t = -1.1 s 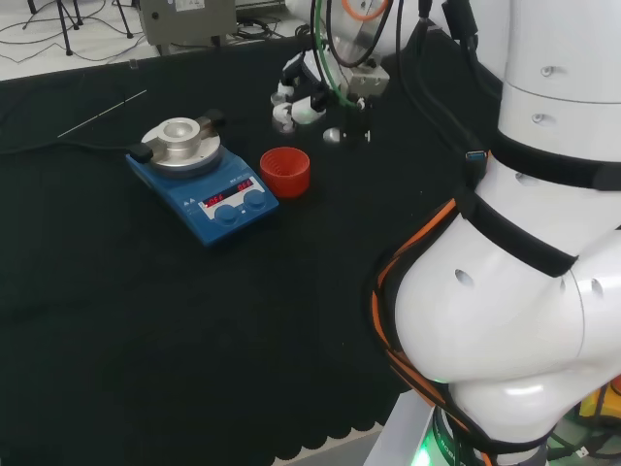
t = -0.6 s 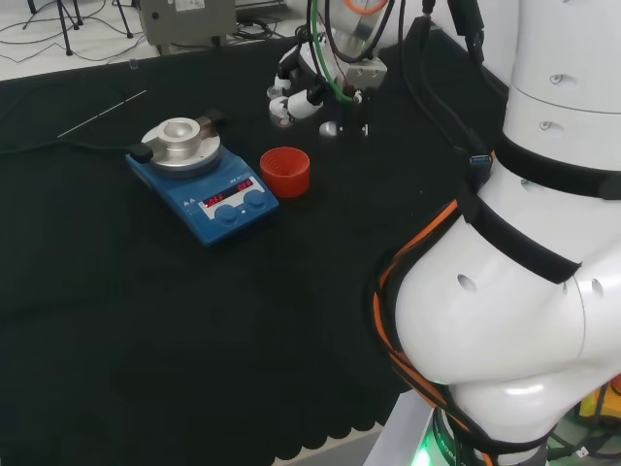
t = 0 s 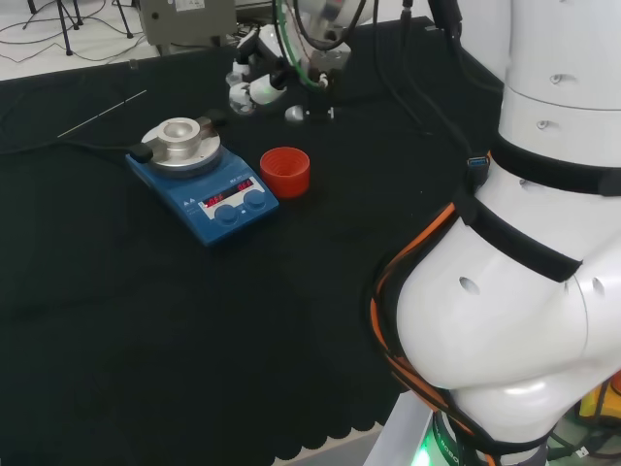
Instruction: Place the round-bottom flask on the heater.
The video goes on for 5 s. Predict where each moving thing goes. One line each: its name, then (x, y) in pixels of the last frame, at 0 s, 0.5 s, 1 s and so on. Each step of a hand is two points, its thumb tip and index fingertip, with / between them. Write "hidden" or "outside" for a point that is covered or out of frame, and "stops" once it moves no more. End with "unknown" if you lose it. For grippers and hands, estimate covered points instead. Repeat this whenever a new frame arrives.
round-bottom glass flask: (240, 97) (210, 101) (184, 105) (175, 108) (172, 114) (171, 119) stops
robot hand: (236, 93)/(237, 77) (205, 96)/(206, 80) (179, 100)/(180, 83) (171, 103)/(171, 87) (167, 110)/(167, 93) (165, 114)/(165, 98) (167, 116)/(167, 99) (172, 114)/(172, 98) (170, 110)/(168, 84) (178, 111)/(173, 77) (186, 109)/(183, 70)

